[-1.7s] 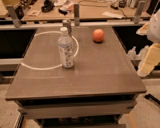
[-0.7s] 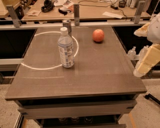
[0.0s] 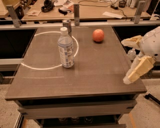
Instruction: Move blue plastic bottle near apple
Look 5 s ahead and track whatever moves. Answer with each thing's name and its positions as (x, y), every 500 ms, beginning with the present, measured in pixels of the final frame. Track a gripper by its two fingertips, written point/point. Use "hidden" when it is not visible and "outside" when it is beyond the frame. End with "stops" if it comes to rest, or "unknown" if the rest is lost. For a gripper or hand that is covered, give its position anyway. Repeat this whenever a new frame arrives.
robot gripper: (125, 81)/(122, 42) (117, 84)/(112, 45) (112, 88)/(107, 49) (107, 93)/(104, 54) (98, 99)/(96, 61) (88, 96)/(91, 61) (79, 92)/(87, 58) (71, 87)/(84, 55) (65, 83)/(82, 54) (61, 79)/(81, 52) (61, 78)/(81, 51)

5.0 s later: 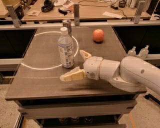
clear plastic bottle with blue label: (66, 49) (66, 49) (66, 49) (65, 50) (69, 48) (79, 47) (94, 47) (115, 45) (131, 41) (136, 36) (131, 32)
robot gripper: (61, 78)/(81, 51) (59, 73)/(78, 50) (57, 68)/(75, 49) (60, 63)/(71, 51) (65, 60)/(74, 50) (74, 59)/(83, 49) (88, 58)/(99, 50) (106, 57)/(120, 50) (119, 52)/(135, 46) (124, 48)/(141, 42) (120, 44)/(136, 39)

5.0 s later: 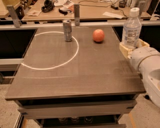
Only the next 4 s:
clear plastic bottle with blue label: (131, 32) (125, 29) (118, 26) (118, 24) (119, 23) (119, 23) (116, 25) (113, 28) (112, 28)
robot gripper: (120, 44)/(136, 39) (115, 41)/(129, 36) (109, 38)/(122, 34) (109, 34)/(122, 32) (110, 33)/(123, 31) (111, 33)/(123, 30) (108, 34)/(120, 32) (105, 37)/(117, 34) (104, 37)/(116, 34)

